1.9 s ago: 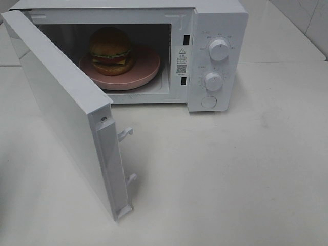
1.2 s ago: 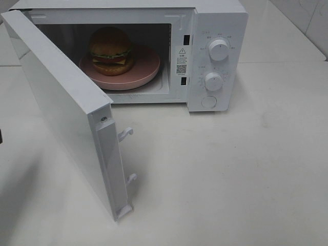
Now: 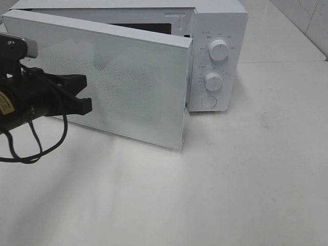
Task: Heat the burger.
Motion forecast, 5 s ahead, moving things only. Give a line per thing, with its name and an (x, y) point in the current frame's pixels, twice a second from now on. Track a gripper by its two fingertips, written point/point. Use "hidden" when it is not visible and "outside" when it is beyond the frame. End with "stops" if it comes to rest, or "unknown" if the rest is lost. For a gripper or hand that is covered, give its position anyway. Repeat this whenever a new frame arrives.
white microwave door: (102, 79) (105, 65) (105, 63) stops
left gripper: (86, 83)/(84, 78) (118, 72)/(116, 68) (141, 68)/(138, 64) (163, 64)/(160, 60) (154, 60)/(152, 57) (162, 99)/(160, 96) (128, 132)/(129, 128) (100, 149)/(104, 144) outside outside outside

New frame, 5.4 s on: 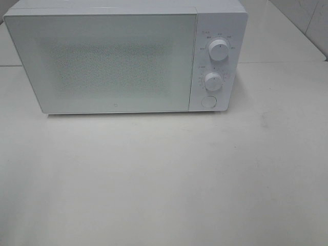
right gripper: outside outside outside outside outside outside outside outside outside (290, 101)/(294, 97) (251, 108)/(274, 107)

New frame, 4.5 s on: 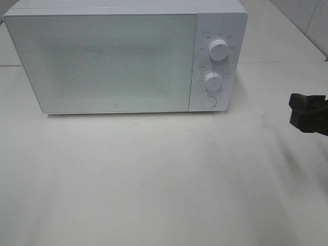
right gripper: (290, 101)/(294, 97) (251, 108)/(274, 107) (221, 106)/(254, 107) (208, 92)/(239, 93) (201, 83)/(231, 84) (195, 79)/(225, 80) (194, 80)/(224, 81) (199, 80)/(222, 81) (203, 80)/(221, 81) (204, 80)/(221, 81) (206, 76)/(220, 86)

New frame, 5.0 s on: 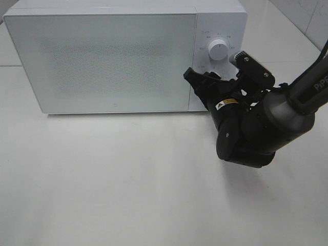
right gripper: (206, 76)/(220, 86) (212, 73)/(214, 89) (215, 73)/(211, 89) (216, 73)/(211, 89) (216, 72)/(211, 91) (212, 75)/(213, 89) (208, 77)/(214, 88) (209, 107)/(215, 108) (218, 145)/(220, 136) (262, 147)/(263, 142) (295, 151)/(294, 146)

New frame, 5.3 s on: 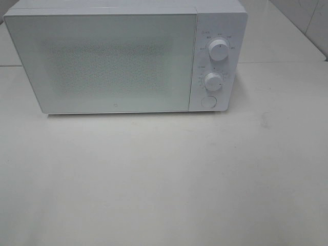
right gripper: outside outside outside outside outside (308, 75)/(310, 69) (285, 78)/(288, 73) (250, 96)/(253, 91) (225, 109)/(228, 106) (206, 110)/(209, 108) (220, 94)/(223, 95)

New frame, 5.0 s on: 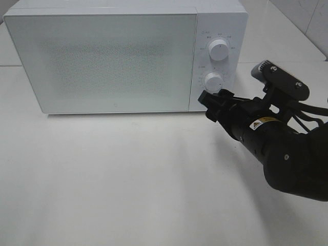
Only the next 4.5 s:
white microwave door: (105, 61) (105, 61) (105, 61) (105, 61) (105, 61) (105, 61) (104, 68) (102, 80) (80, 104) (72, 109)
right gripper: (220, 94)/(223, 95) (221, 113)/(222, 116) (217, 109)/(218, 112) (213, 105)/(214, 108) (210, 101)/(211, 104) (208, 101)/(209, 104) (208, 100)/(209, 103) (208, 99)/(209, 103) (208, 99)/(209, 102) (209, 96)/(210, 99)

